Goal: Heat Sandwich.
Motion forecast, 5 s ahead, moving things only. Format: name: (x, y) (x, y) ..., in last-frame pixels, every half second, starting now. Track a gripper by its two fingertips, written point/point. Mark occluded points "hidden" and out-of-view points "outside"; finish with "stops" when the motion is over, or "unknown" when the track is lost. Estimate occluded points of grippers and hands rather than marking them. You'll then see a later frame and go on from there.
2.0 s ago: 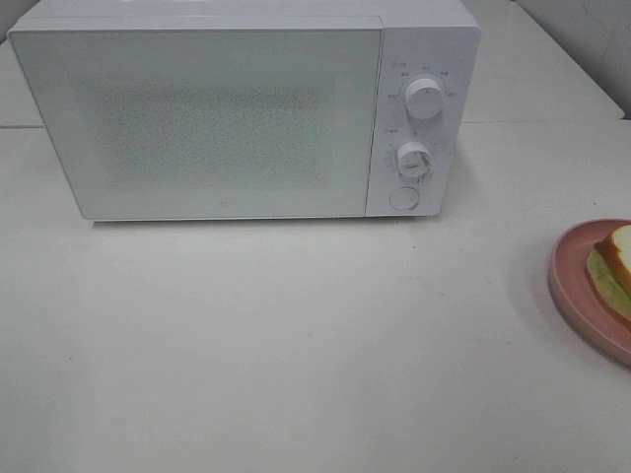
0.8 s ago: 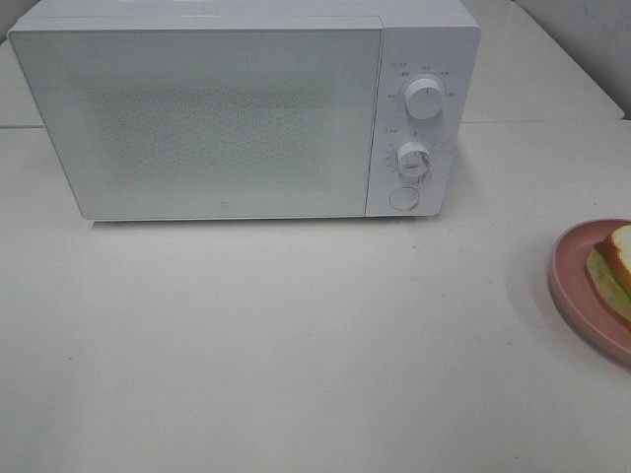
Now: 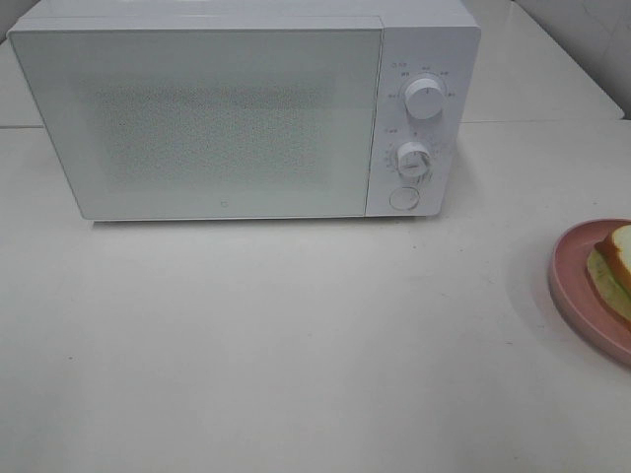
black robot gripper: outside outside outside outside (556, 107)/(562, 104) (508, 149)/(514, 147) (460, 191)/(466, 189) (442, 224)/(447, 222) (457, 216)/(462, 213) (477, 223)/(478, 218) (474, 232)/(474, 226)

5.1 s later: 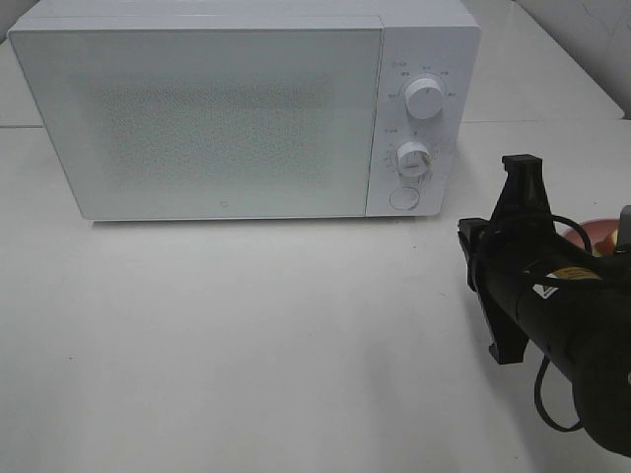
white microwave door: (210, 122) (210, 122) (210, 122) (210, 122) (210, 122) (210, 122) (210, 122) (210, 123) (206, 133) (161, 195) (98, 237)
black robot gripper: (473, 235)/(473, 229) (458, 225)/(458, 219) (441, 214)/(441, 209) (424, 207)/(424, 201) (411, 203)/(411, 197) (408, 202)/(408, 196) (404, 202)/(404, 196) (404, 201)/(404, 195) (401, 198)/(401, 192) stops

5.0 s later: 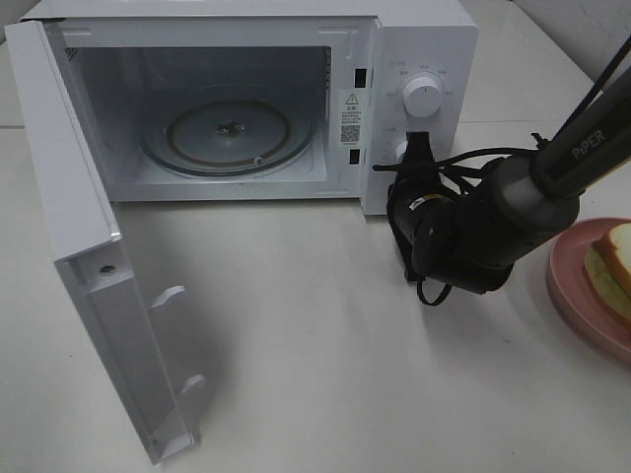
white microwave door: (100, 236) (80, 244) stops
black robot gripper: (399, 198)/(399, 192) (399, 198)/(399, 192) (403, 198)/(403, 192) (405, 214)/(406, 208) (396, 246)/(399, 240) (398, 297)/(406, 291) (448, 326)/(474, 317) (509, 315)/(564, 293) (538, 310)/(619, 278) (550, 305)/(628, 276) (532, 325)/(618, 297)

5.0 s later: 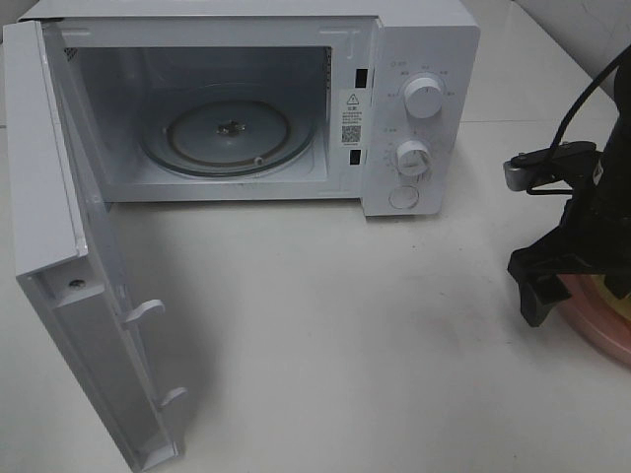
pink plate with sandwich: (619, 290) (619, 290) (619, 290) (619, 290) (620, 290) (621, 290) (624, 288) (626, 285) (627, 274) (629, 255) (629, 251)
black robot gripper: (532, 325)/(618, 297) (525, 338)/(606, 309) (518, 350)/(594, 321) (547, 338)/(587, 319) (566, 329)/(582, 318) (568, 328)/(579, 319) (574, 328)/(584, 319) (581, 329)/(590, 318) (588, 322)/(596, 311) (597, 310)/(605, 297) (605, 331)/(611, 311)

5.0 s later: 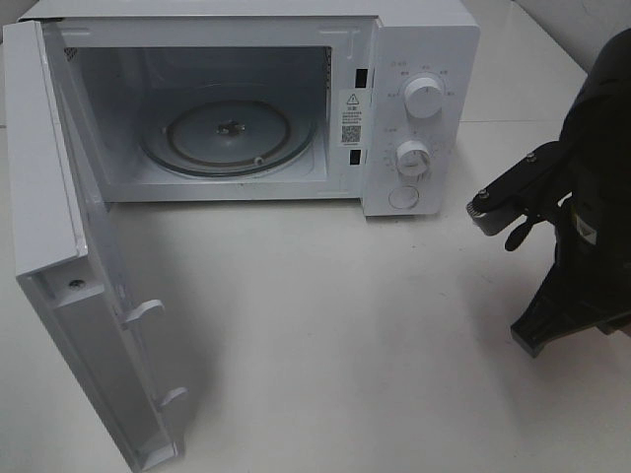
pink plate with sandwich: (629, 251) (613, 252) (557, 258) (498, 269) (448, 273) (412, 278) (370, 280) (341, 280) (341, 255) (335, 259) (324, 263)
black robot gripper: (605, 331)/(611, 311) (597, 325)/(602, 311) (561, 333)/(562, 319) (522, 346)/(523, 333) (491, 353)/(492, 339) (473, 354)/(474, 340) (442, 348)/(443, 334) (419, 343)/(420, 329) (419, 306)/(420, 293) (417, 301)/(419, 287) (414, 295)/(416, 281)

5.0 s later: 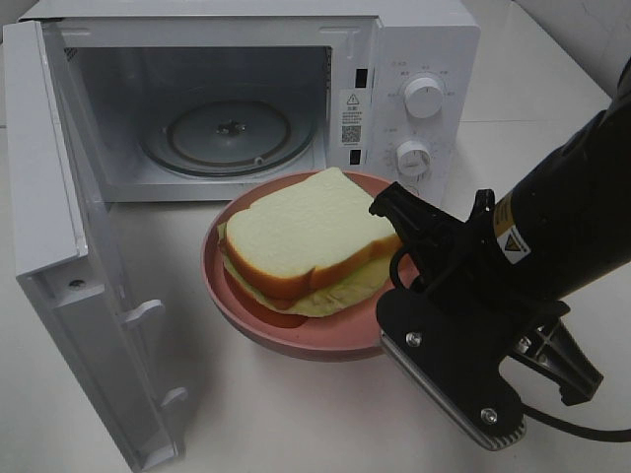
pink plate with sandwich: (324, 263) (327, 239) (306, 220) (282, 203) (259, 192) (231, 174) (210, 155) (204, 145) (195, 127) (210, 122) (224, 117)
black robot gripper: (414, 295)/(416, 281) (417, 265)/(418, 252) (392, 244)/(394, 231) (362, 224)/(364, 212) (332, 211)/(334, 199) (295, 193)/(297, 181) (267, 174)/(269, 163) (253, 165)/(255, 155) (240, 148)/(242, 138) (241, 145)/(242, 136) (242, 143)/(243, 133)

